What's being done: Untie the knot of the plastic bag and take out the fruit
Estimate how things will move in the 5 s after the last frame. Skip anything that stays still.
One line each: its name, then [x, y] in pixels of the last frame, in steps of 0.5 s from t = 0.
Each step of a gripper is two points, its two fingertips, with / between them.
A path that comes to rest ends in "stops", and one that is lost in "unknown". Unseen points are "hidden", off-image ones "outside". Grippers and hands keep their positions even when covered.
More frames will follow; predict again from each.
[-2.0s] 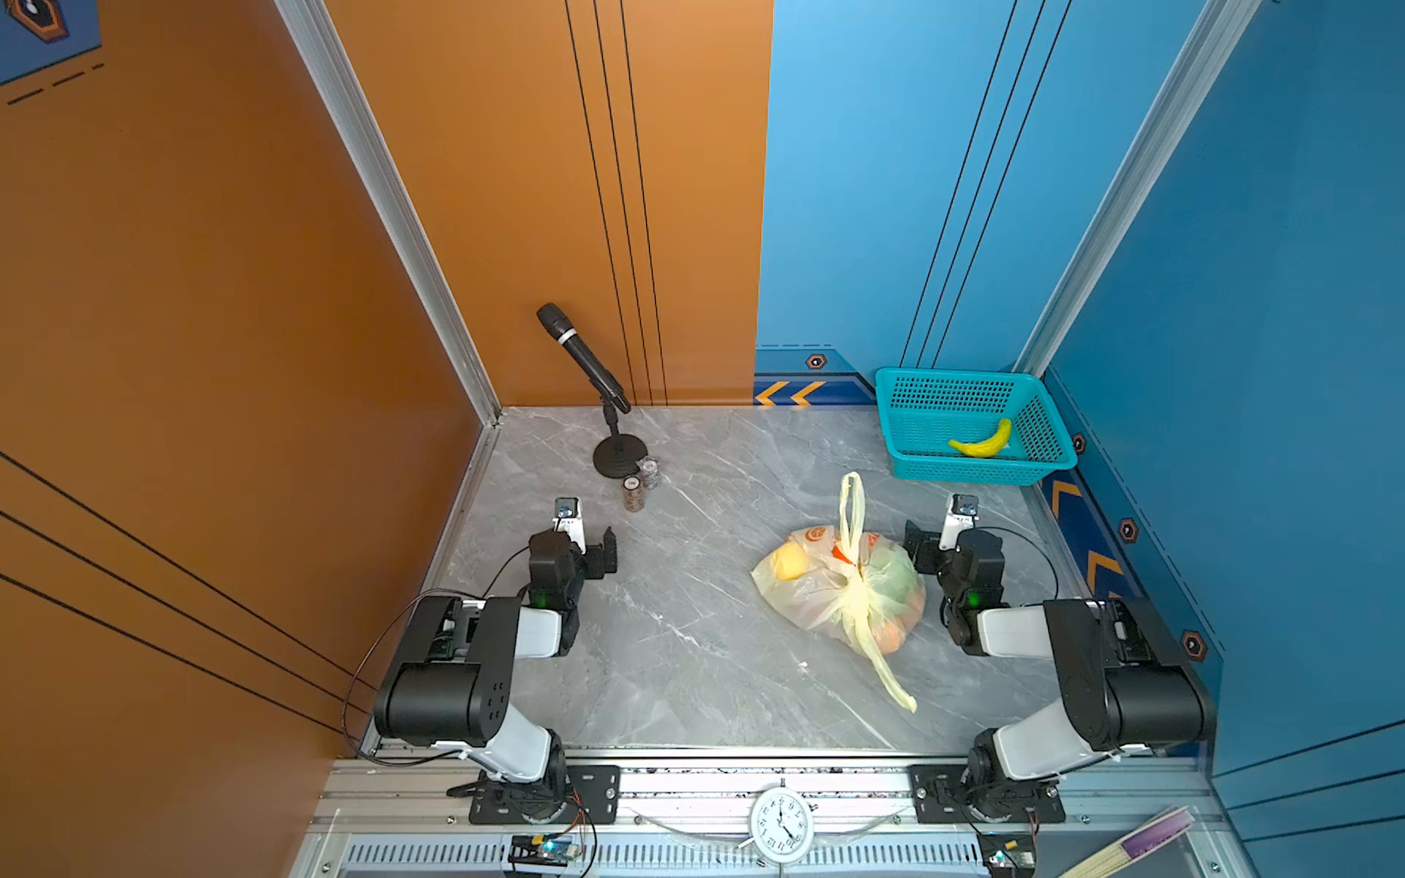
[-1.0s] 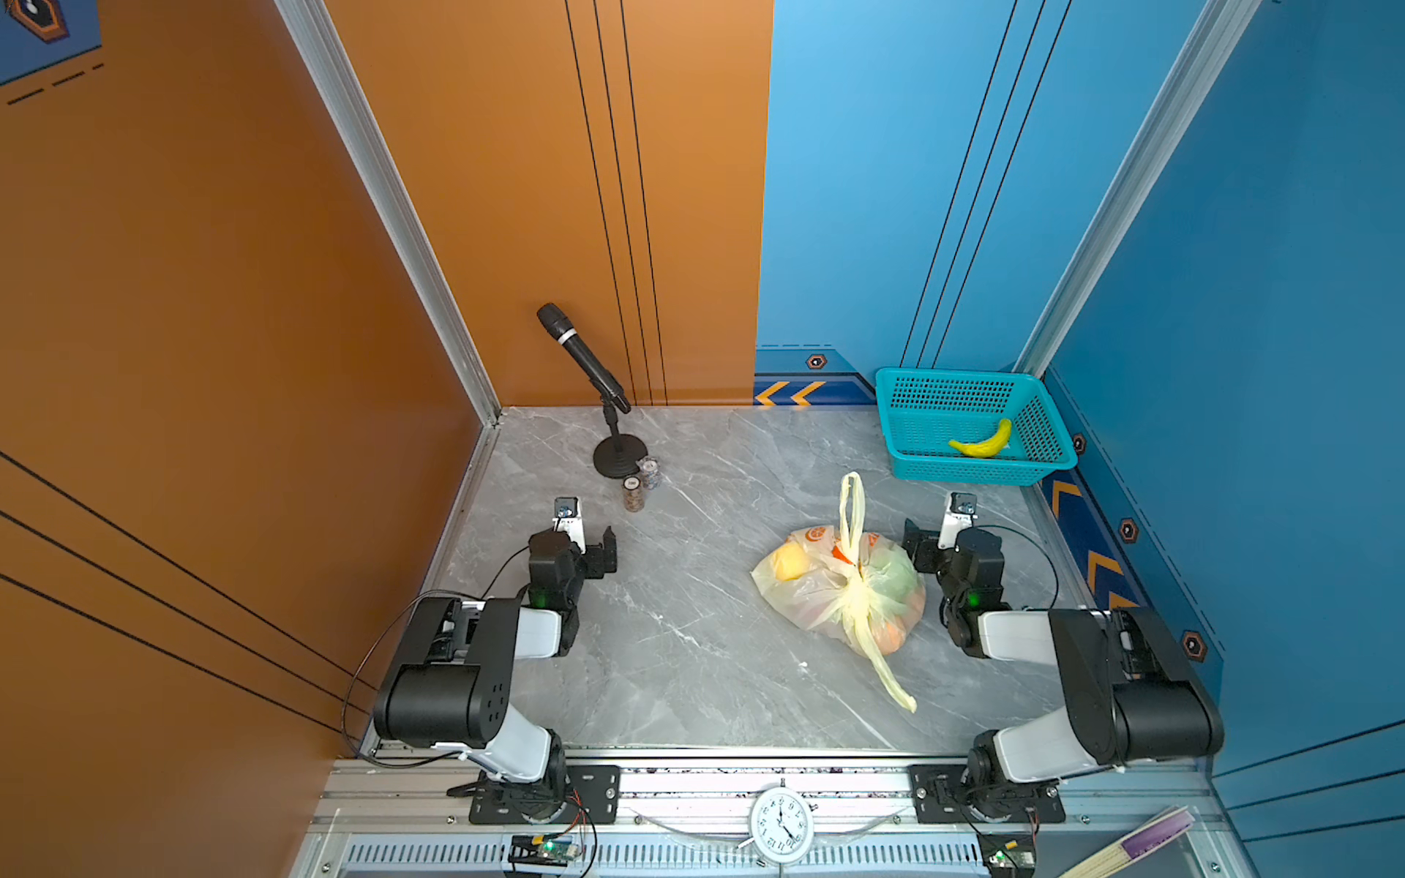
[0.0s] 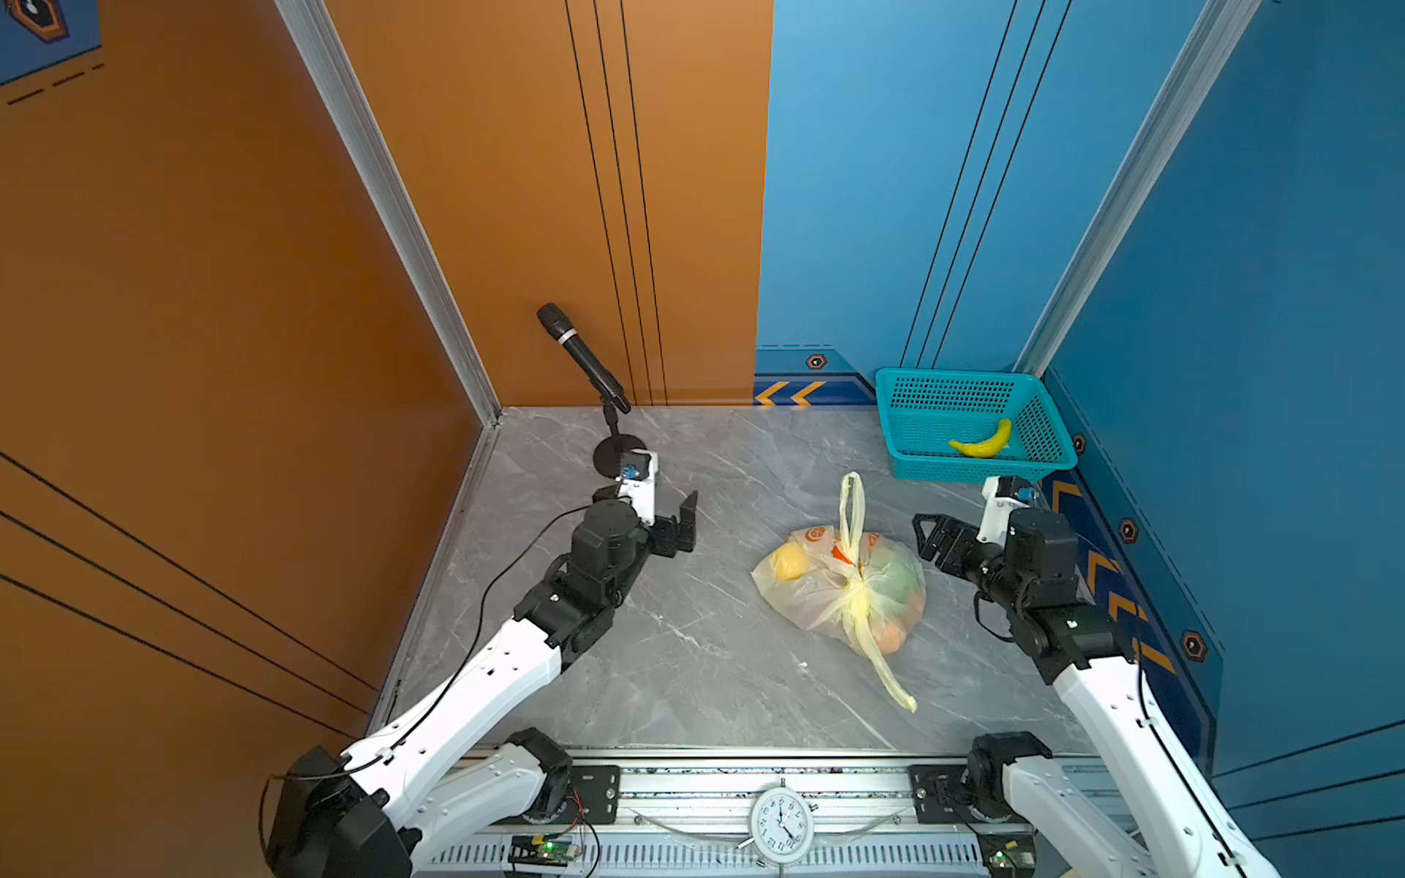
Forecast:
robot's left gripper: [636, 484]/[694, 495] [754, 526]/[804, 563] [810, 563]/[848, 602] [831, 567]/[858, 597] [836, 590]/[849, 605] [832, 587]/[833, 588] [810, 581]/[811, 582] [790, 566]/[805, 578] [814, 535]/[838, 555] [815, 556]/[839, 578] [823, 569]/[824, 570]
robot's right gripper: [916, 519]/[956, 534] [865, 557]/[896, 567] [870, 572]/[889, 578] [872, 578]/[877, 579] [874, 579]/[875, 579] [880, 577]/[881, 577] [895, 575]/[896, 575] [900, 567]/[913, 571] [863, 570]/[890, 573] [856, 585]/[873, 586] [865, 584]/[867, 584]

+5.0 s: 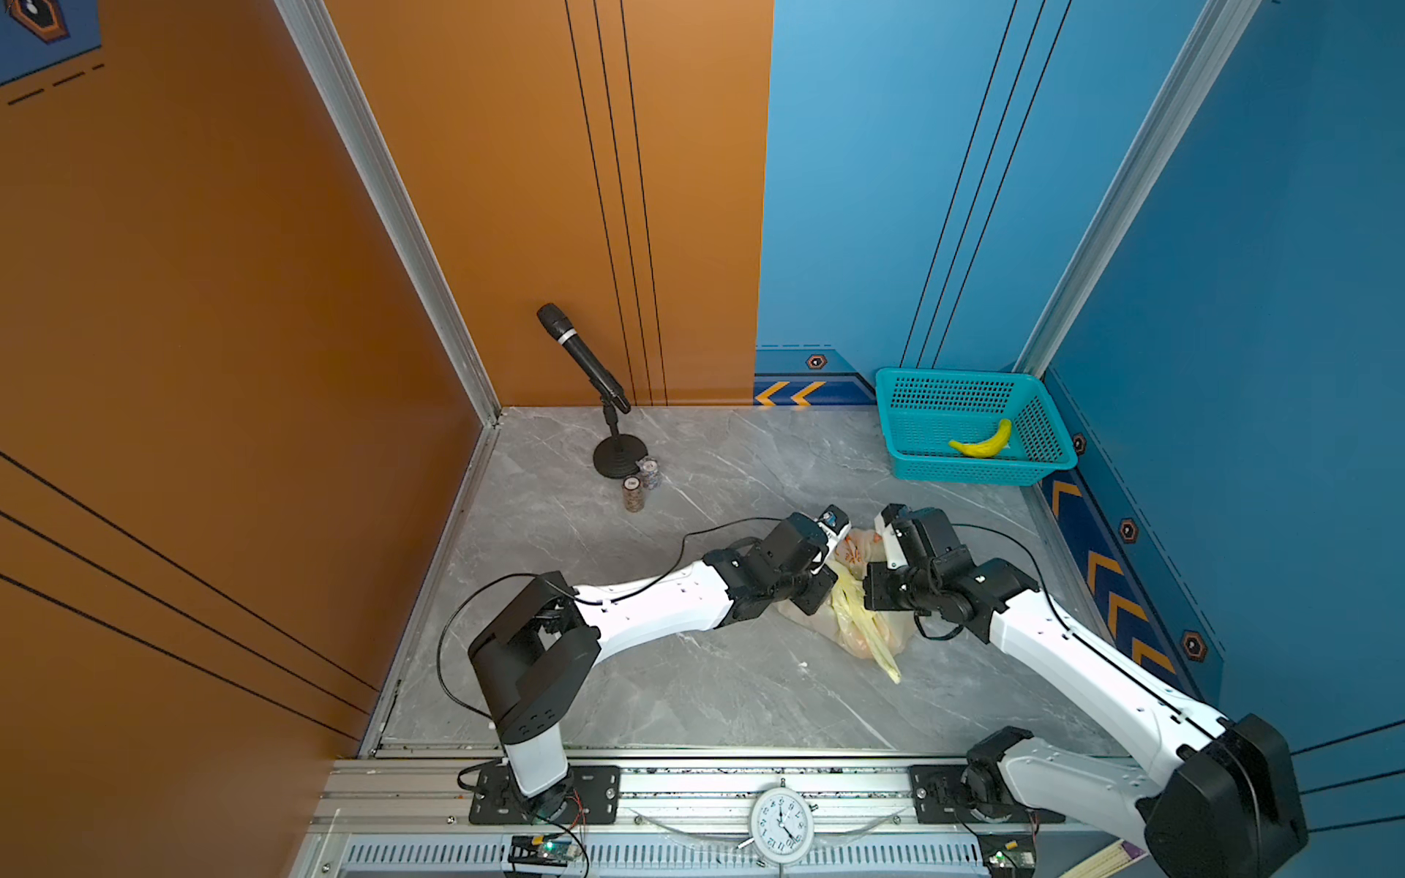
pale yellow plastic bag: [841, 590] [845, 588] [843, 584] [839, 580] [835, 581] [832, 585] [830, 587] [828, 574] [817, 555] stops
robot's left gripper: [823, 568]/[825, 570] [809, 559]/[810, 560] [782, 547]/[783, 548] [750, 549]/[755, 551] [780, 510]/[803, 528] [797, 532]/[821, 558] [802, 549]/[805, 552] [787, 525]/[788, 526] [760, 492]/[760, 492] [760, 456]/[763, 457] [753, 471]/[771, 474]
robot's right gripper: [865, 585]/[867, 585] [877, 578]/[879, 578] [897, 577]/[898, 577] [903, 574]/[909, 575] [864, 546]/[892, 547] [839, 569]/[862, 566] [835, 584]/[860, 580] [863, 575]/[864, 575] [875, 552]/[876, 551] [838, 604]/[848, 601] [866, 531]/[900, 531]

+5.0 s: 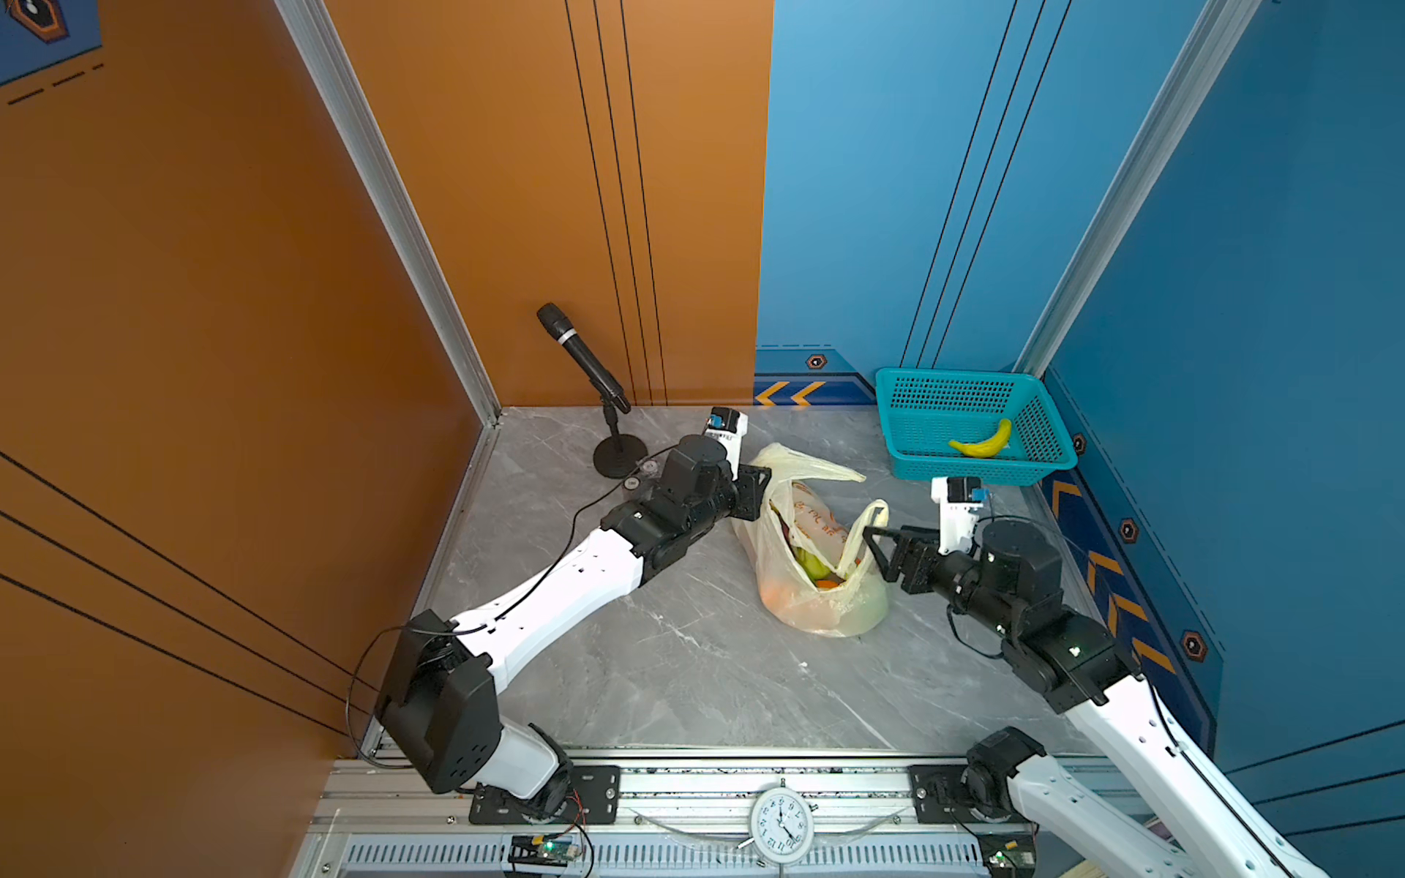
robot's left gripper: [753, 471]/[771, 474] [755, 506]/[790, 508] [762, 526]/[777, 526] [766, 527]/[767, 527] [766, 525]/[767, 525] [760, 527]/[761, 526] [719, 522]/[719, 522] [676, 522]/[706, 523] [710, 440]/[748, 453] [746, 496]/[786, 509] [767, 531]/[788, 542]
robot's right gripper: [866, 531]/[900, 531] [863, 482]/[890, 497] [898, 464]/[922, 491] [815, 520]/[845, 531] [775, 535]/[806, 532] [821, 527]/[826, 526] [916, 503]/[918, 504] [920, 504]/[935, 511] [872, 476]/[908, 482] [813, 529]/[849, 528] [821, 570]/[857, 568]

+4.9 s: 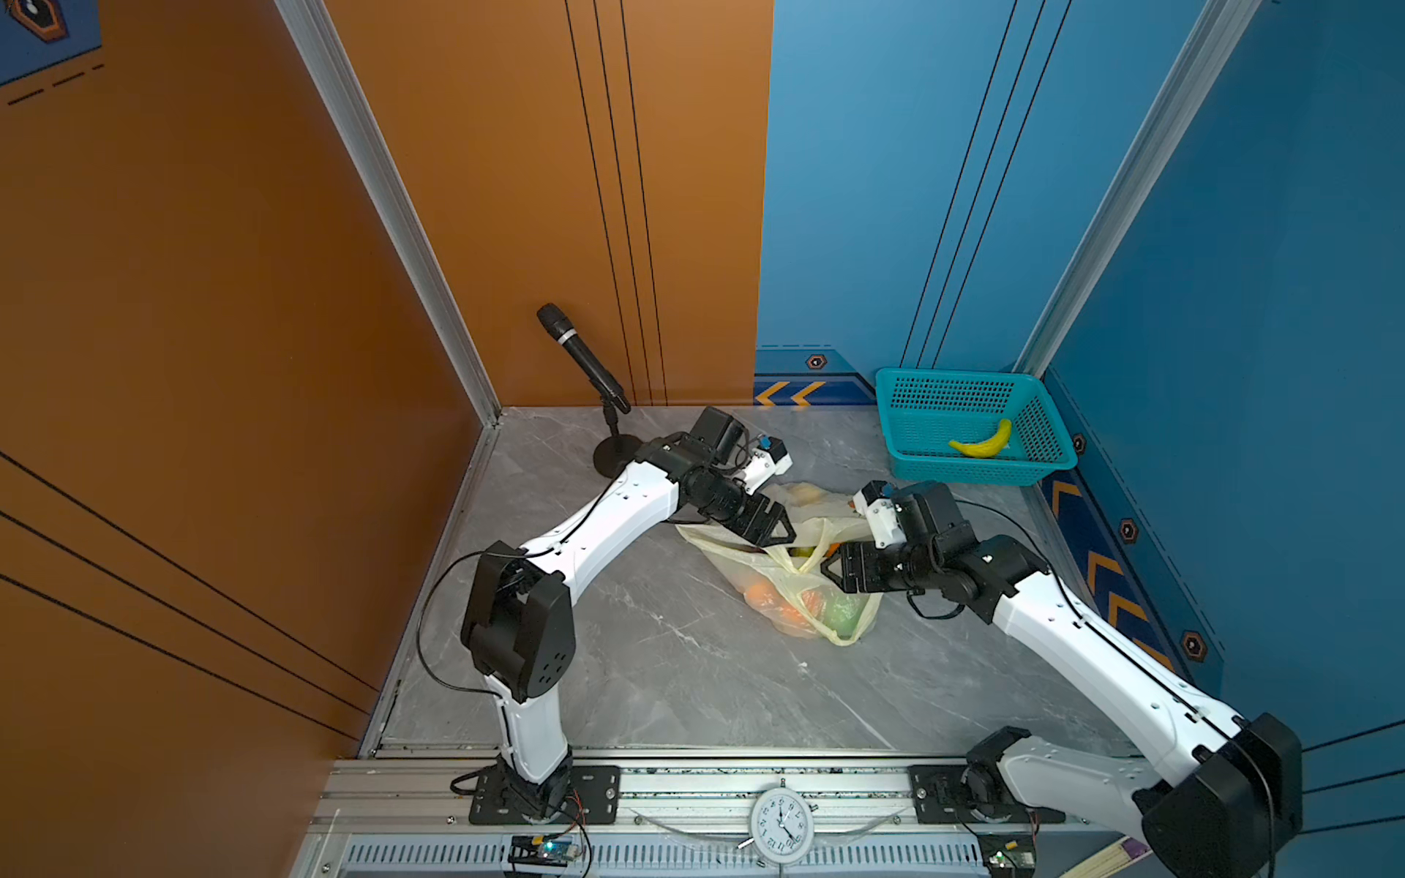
robot's left gripper: [763, 522]/[793, 538] [779, 536]/[779, 536] [783, 492]/[784, 492] [783, 453]/[784, 453] [767, 455]/[790, 464] [783, 522]/[801, 529] [772, 553]/[796, 563] [753, 523]/[794, 538] [756, 523]/[800, 537] [762, 529]/[796, 540] [770, 529]/[805, 541]
robot's right gripper: [822, 568]/[858, 567] [805, 571]/[849, 560] [802, 605]/[831, 591] [806, 666]/[816, 661] [795, 618]/[829, 605] [823, 557]/[864, 555] [836, 534]/[875, 540] [838, 531]/[880, 538] [842, 529]/[888, 536] [842, 529]/[891, 536] [835, 517]/[881, 521]

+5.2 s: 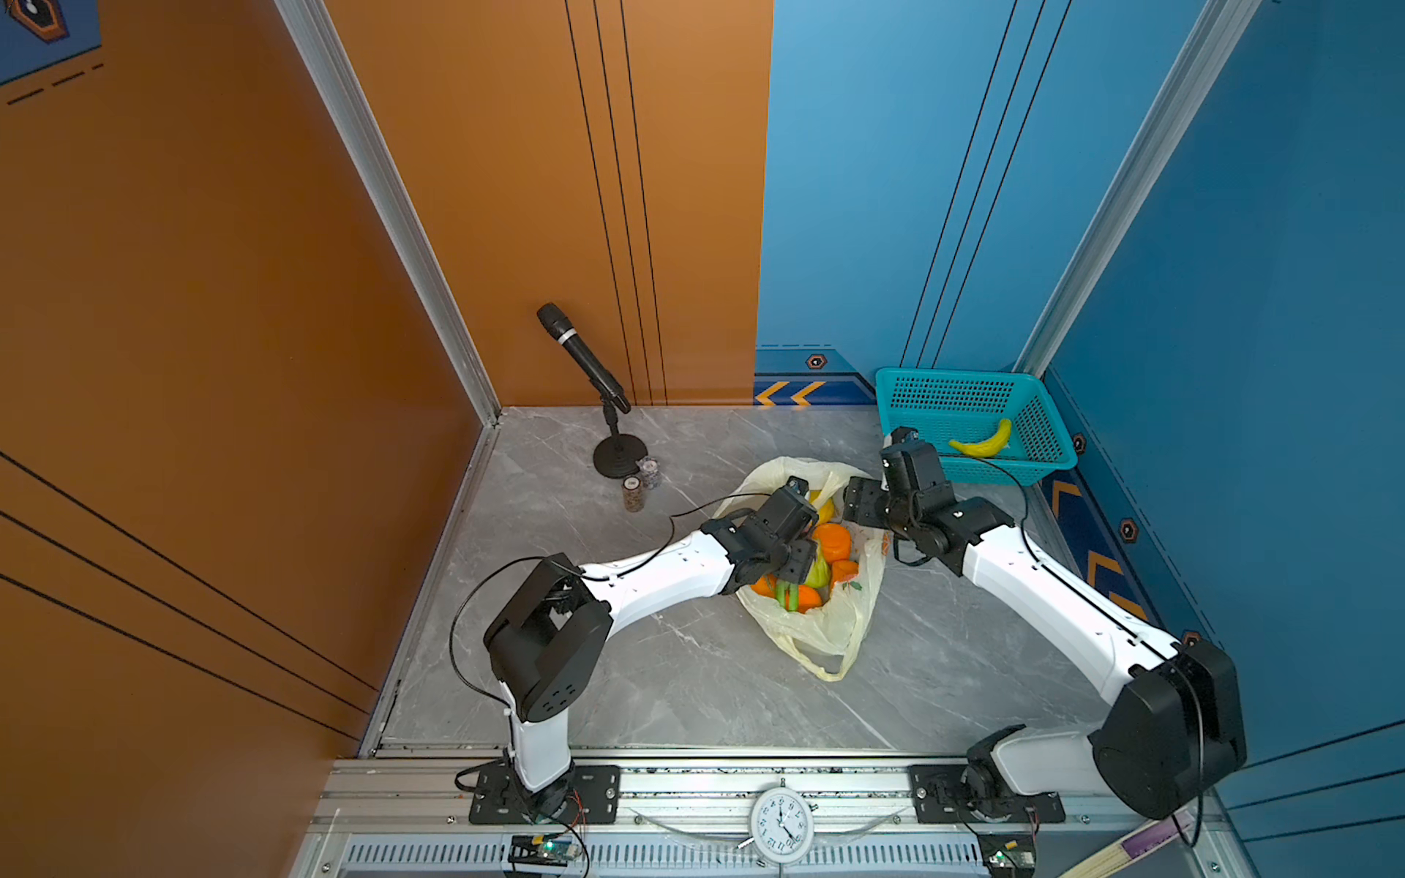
pink dragon fruit: [795, 551] [807, 544] [823, 523] [844, 511] [866, 509] [894, 466] [921, 416] [938, 392] [941, 392] [925, 421] [931, 418]
robot's left gripper: [773, 541]/[808, 556] [782, 529]/[817, 549] [806, 509]/[839, 536] [834, 486]/[863, 524] [865, 478]/[890, 521] [863, 464]/[901, 526] [821, 460]/[867, 519] [793, 480]/[843, 529] [796, 485]/[845, 532] [796, 489]/[846, 532] [783, 486]/[839, 524]
robot's right gripper: [846, 493]/[891, 500] [844, 487]/[890, 495] [856, 460]/[905, 471] [868, 483]/[898, 497] [855, 482]/[876, 495] [863, 473]/[878, 483] [919, 394]/[935, 419] [971, 344]/[985, 375] [953, 371]/[964, 399] [933, 392]/[946, 432] [950, 361]/[967, 405]

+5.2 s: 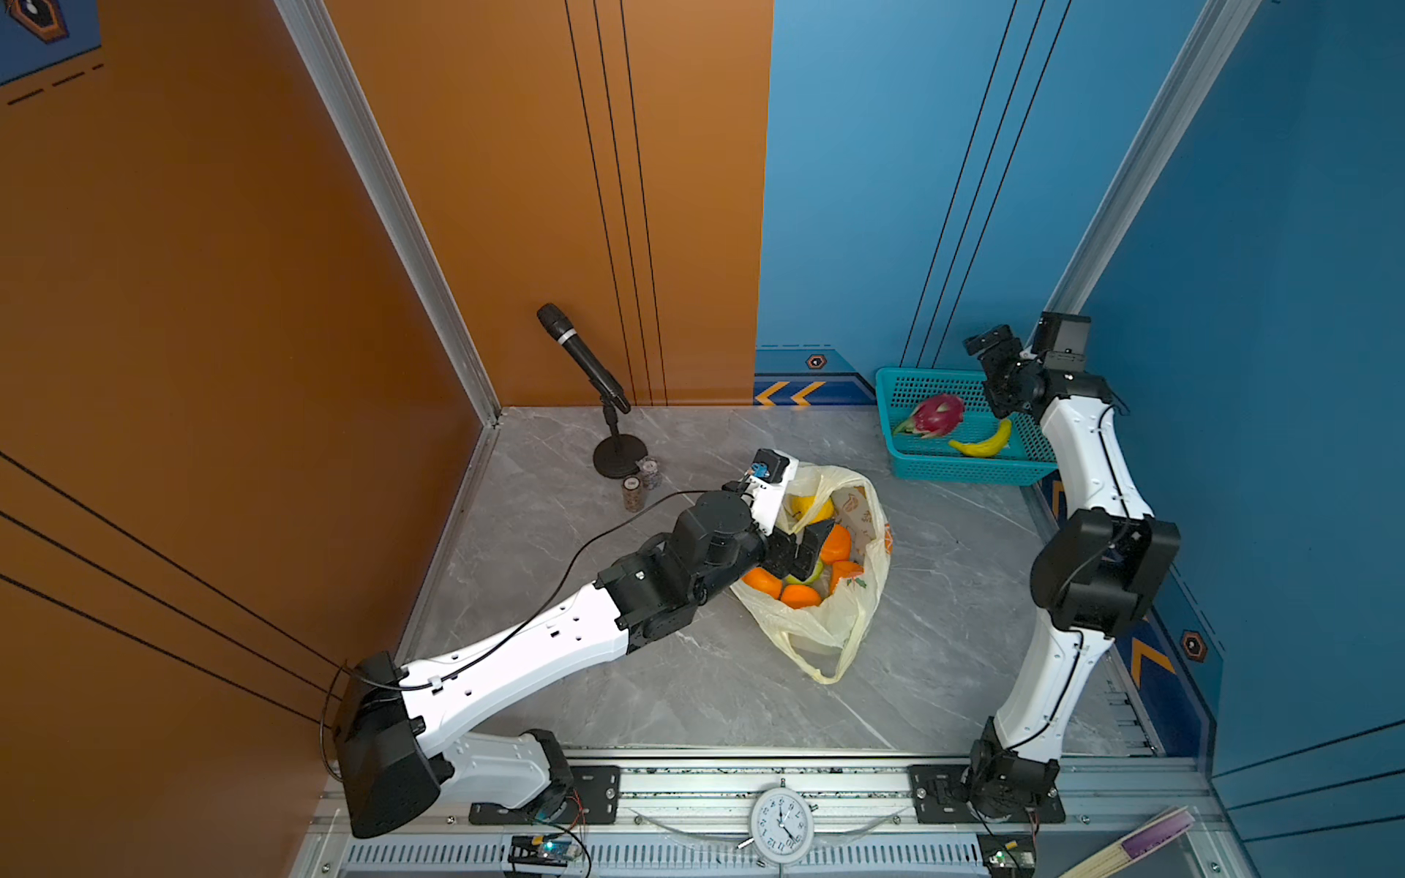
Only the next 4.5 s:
orange: [762, 579] hidden hidden hidden hidden hidden hidden [779, 564] [799, 540] [825, 536]
robot's left gripper: [777, 491]/[832, 523] [767, 534]/[805, 550] [756, 564]/[783, 575] [736, 607]/[769, 620] [740, 562]/[780, 573] [747, 570]/[784, 583] [751, 569]/[779, 579] [763, 549]/[791, 560] [789, 522]/[814, 541] [823, 515]/[843, 544]
robot's right gripper: [968, 341]/[987, 387] [943, 406]/[975, 445] [865, 516]/[913, 531] [815, 610]/[869, 604] [812, 629]/[868, 619] [814, 622]/[872, 613] [826, 587]/[885, 587] [840, 551]/[889, 565] [831, 532]/[862, 552] [831, 515]/[837, 536]

